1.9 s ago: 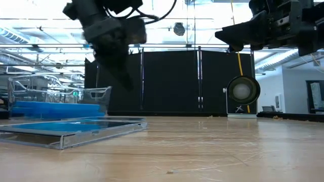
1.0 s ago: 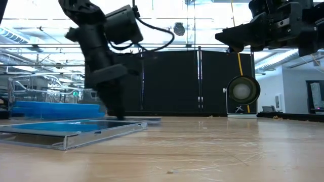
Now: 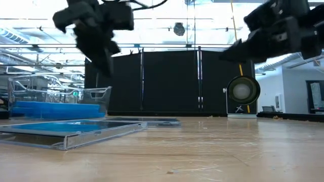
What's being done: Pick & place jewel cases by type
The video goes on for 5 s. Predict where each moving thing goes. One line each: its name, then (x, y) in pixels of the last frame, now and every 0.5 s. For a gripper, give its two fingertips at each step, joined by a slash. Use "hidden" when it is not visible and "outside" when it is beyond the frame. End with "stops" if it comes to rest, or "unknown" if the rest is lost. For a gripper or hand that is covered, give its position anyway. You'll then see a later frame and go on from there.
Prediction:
clear jewel case with black tray: (142, 122) (142, 122) (149, 122) (159, 122) (162, 110) (160, 108) (161, 108) (161, 108) (161, 109) (160, 110) (158, 108)
left gripper: (108, 77)/(111, 76) (100, 102)/(104, 101) (104, 121)/(108, 121) (117, 121)/(122, 120) (125, 99)/(130, 96) (126, 94)/(134, 92) (122, 95)/(133, 93) (119, 95)/(131, 94) (117, 97)/(130, 96) (116, 98)/(128, 97) (113, 94)/(125, 92)
right gripper: (219, 56)/(220, 59) (210, 92)/(216, 95) (198, 121)/(206, 124) (193, 120)/(200, 125) (194, 120)/(200, 125) (193, 120)/(199, 125) (193, 120)/(200, 125) (193, 120)/(200, 125) (193, 120)/(200, 125) (192, 120)/(200, 125) (188, 119)/(195, 125)

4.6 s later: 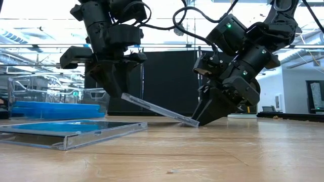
clear jewel case with black tray: (160, 110) (157, 107) (135, 114) (113, 120) (113, 120) (113, 120) (130, 120) (138, 121) (147, 121) (150, 121) (151, 121)
clear jewel case with black tray: (70, 132) (70, 132) (69, 132) (68, 133) (68, 133) (68, 133) (68, 133) (56, 137) (45, 141) (40, 143) (40, 143)
left gripper: (115, 99)/(128, 97) (112, 93)/(124, 91) (135, 75)/(143, 73) (157, 57)/(163, 55) (98, 92)/(103, 89) (85, 112)/(92, 106) (90, 120)/(96, 119) (99, 121)/(106, 119) (107, 122)/(116, 119) (111, 122)/(120, 119) (111, 122)/(120, 119)
right gripper: (192, 120)/(199, 125) (187, 119)/(194, 125) (185, 119)/(192, 124) (183, 119)/(189, 123) (183, 118)/(189, 123) (182, 118)/(188, 122) (182, 118)/(188, 122) (185, 119)/(190, 123) (187, 119)/(193, 124) stops

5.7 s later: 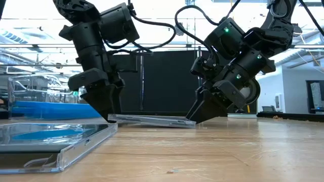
clear jewel case with black tray: (152, 121) (164, 95) (176, 69) (153, 82) (122, 104) (90, 126) (90, 126) (90, 126) (90, 126) (89, 126) (86, 122)
clear jewel case with black tray: (40, 143) (40, 143) (40, 143) (38, 144) (35, 144) (32, 145) stops
left gripper: (112, 123)/(119, 120) (138, 77)/(145, 74) (163, 31)/(170, 29) (161, 32)/(166, 30) (151, 45)/(155, 43) (142, 58)/(145, 56) (123, 54)/(126, 51) (112, 53)/(115, 51) (109, 54)/(113, 51) stops
right gripper: (186, 119)/(194, 123) (185, 111)/(192, 116) (184, 104)/(190, 109) (180, 100)/(191, 110) (176, 97)/(192, 114) (173, 95)/(193, 117) (174, 87)/(199, 114) (177, 98)/(208, 129) (160, 103)/(189, 136) (144, 105)/(168, 138) (138, 120)/(147, 126)

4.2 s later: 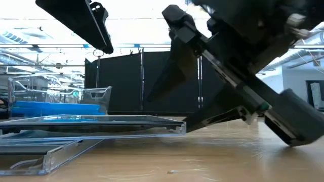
clear jewel case with black tray: (90, 126) (88, 125) (87, 122) (90, 122) (92, 122) (92, 122) (93, 120) (103, 105) (117, 65) (127, 0) (132, 0)
clear jewel case with black tray: (32, 145) (32, 145) (32, 145) (32, 145) (32, 145) (32, 145) (34, 145) (40, 149) stops
left gripper: (108, 54)/(112, 51) (106, 54)/(110, 52) (100, 55)/(104, 52) (68, 69)/(72, 67) (14, 101)/(19, 99) (39, 106)/(33, 108) (57, 100)/(41, 118) (80, 75)/(70, 82) (80, 71)/(71, 77) outside outside
right gripper: (148, 100)/(174, 133) (142, 111)/(160, 133) (136, 119)/(145, 125) (134, 119)/(142, 124) (135, 119)/(143, 124) (135, 119)/(143, 124) (134, 118)/(143, 123) (135, 101)/(142, 106) (141, 67)/(148, 70) outside outside

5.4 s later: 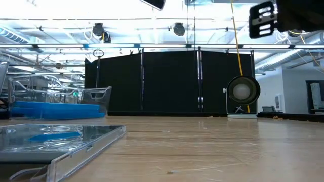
clear jewel case with black tray: (137, 0) hidden (113, 1) (114, 0) (141, 3) (151, 5) (145, 1) (197, 40) (185, 71) (194, 60) (186, 15)
left gripper: outside outside (101, 17)/(97, 15) (96, 8)/(90, 14) (129, 25)/(125, 26) (136, 25)/(135, 27) (129, 10)/(133, 17) (175, 58)/(171, 55) (174, 78)/(171, 75) (175, 80)/(172, 80) (163, 40)/(159, 42)
right gripper: (278, 8)/(281, 12) (271, 6)/(273, 9) (262, 20)/(264, 23) (260, 21)/(262, 24) (246, 39)/(248, 42) (244, 49)/(245, 51) (241, 53)/(243, 55) (240, 52)/(241, 54) (239, 55)/(240, 57) (239, 57)/(241, 60) (240, 58)/(241, 60)

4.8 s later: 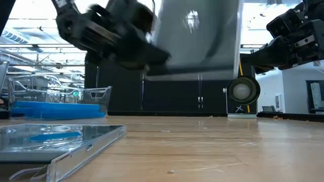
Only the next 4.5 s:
clear jewel case with black tray: (193, 23) (176, 4) (129, 8) (100, 9) (100, 5) hidden hidden hidden hidden hidden
left gripper: (170, 56)/(166, 58) (153, 17)/(150, 19) (119, 34)/(115, 35) (95, 32)/(92, 33) (96, 25)/(93, 26) outside outside outside outside outside
right gripper: (240, 59)/(241, 61) (240, 57)/(241, 59) (239, 56)/(241, 58) (238, 55)/(239, 58) (239, 60)/(240, 62) (241, 65)/(243, 68) (244, 67)/(246, 69) (247, 63)/(248, 65) stops

